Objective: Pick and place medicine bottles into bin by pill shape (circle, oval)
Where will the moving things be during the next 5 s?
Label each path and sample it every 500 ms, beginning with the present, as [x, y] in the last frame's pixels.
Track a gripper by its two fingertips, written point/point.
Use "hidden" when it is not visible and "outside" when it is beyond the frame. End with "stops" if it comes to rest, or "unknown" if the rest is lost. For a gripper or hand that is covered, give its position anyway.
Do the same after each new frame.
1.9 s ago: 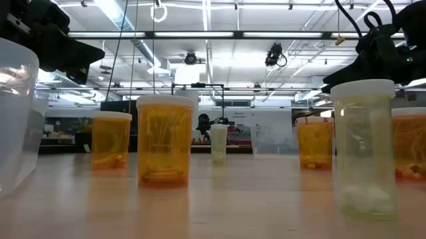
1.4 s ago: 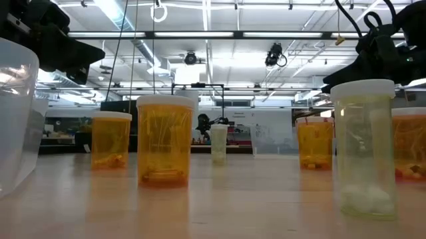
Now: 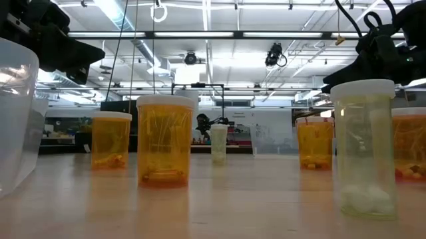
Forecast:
robot's left gripper: [103, 55]/[102, 54] [103, 56]/[102, 54] [116, 43]/[115, 42] [132, 48]/[132, 48] [142, 72]/[141, 72] [143, 89]/[143, 86] [139, 100]/[140, 93] [134, 103]/[137, 95] [132, 102]/[136, 88] [128, 120]/[128, 110] [119, 140]/[114, 139]

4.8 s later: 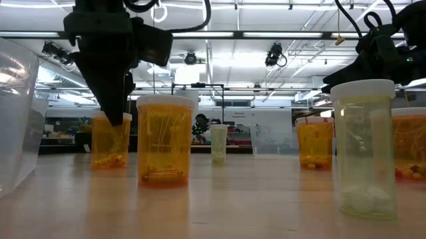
amber pill bottle with white cap: [111, 140] [111, 140] [101, 101] [92, 62] [31, 31] hidden hidden hidden hidden hidden hidden
robot's left gripper: [122, 133]/[118, 127] [115, 147]/[111, 149] [116, 139]/[114, 138] [110, 79]/[111, 65] [8, 63]/[3, 46] outside outside outside outside outside outside

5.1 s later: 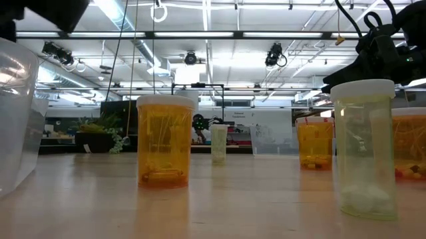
amber pill bottle with white cap: [164, 141] [164, 141] [164, 141] [164, 141] [164, 141] [164, 141] [164, 141] [164, 141] [164, 141] [160, 132] [138, 86]
robot's left gripper: outside [43, 98]/[42, 88] [88, 97]/[93, 79] [120, 91]/[131, 64] [174, 74]/[182, 55] [172, 76]/[184, 51] [170, 97]/[184, 73] [163, 118]/[167, 109] [166, 126]/[167, 124] [167, 126]/[166, 124] [160, 80]/[160, 63]

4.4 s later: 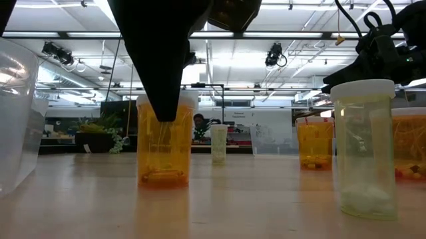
amber pill bottle with white cap: [164, 141] [143, 95] [121, 50] [84, 31] [36, 29] hidden hidden hidden hidden hidden hidden
robot's left gripper: [167, 126]/[167, 124] [165, 100]/[164, 89] [121, 36]/[117, 18] [115, 24]/[109, 3] [44, 26]/[38, 13] outside outside outside outside outside outside

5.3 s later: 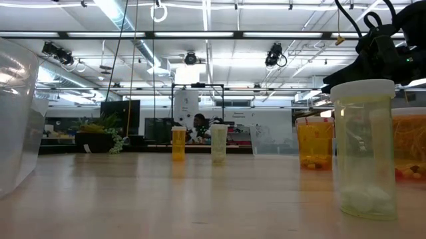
robot's left gripper: outside [24, 70]/[21, 55] [106, 87]/[111, 82] [167, 85]/[162, 90] [153, 105]/[143, 112] [152, 123]/[146, 126] [153, 128]/[147, 130] [138, 128]/[132, 129] [133, 107]/[127, 108] [125, 101]/[119, 100] [123, 101]/[117, 101]
robot's right gripper: [323, 84]/[321, 91] [323, 84]/[321, 91] [323, 84]/[321, 91] [323, 84]/[321, 91] [323, 84]/[321, 91] [323, 84]/[321, 91] [323, 83]/[321, 92] [319, 74]/[319, 85] [312, 73]/[311, 85] [295, 69]/[294, 81] [265, 84]/[265, 92]

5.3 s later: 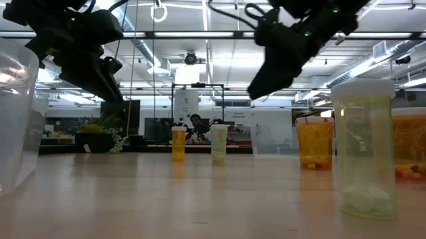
pale yellow pill bottle: [218, 144] [218, 144] [218, 144] [218, 144] [218, 144] [218, 144] [218, 144] [218, 144] [223, 126] [236, 110] [258, 109]
robot's left gripper: [121, 102]/[116, 102] [117, 100]/[111, 99] [112, 60]/[107, 57] [114, 76]/[110, 73] [110, 87]/[106, 84] stops
robot's right gripper: [248, 93]/[250, 98] [230, 104]/[232, 106] [213, 84]/[215, 87] [213, 106]/[215, 107] [206, 110]/[208, 110] [208, 125]/[210, 122] [218, 137]/[219, 133] [217, 139]/[218, 136] [220, 120]/[222, 119] [233, 102]/[234, 101] [257, 108]/[259, 107]

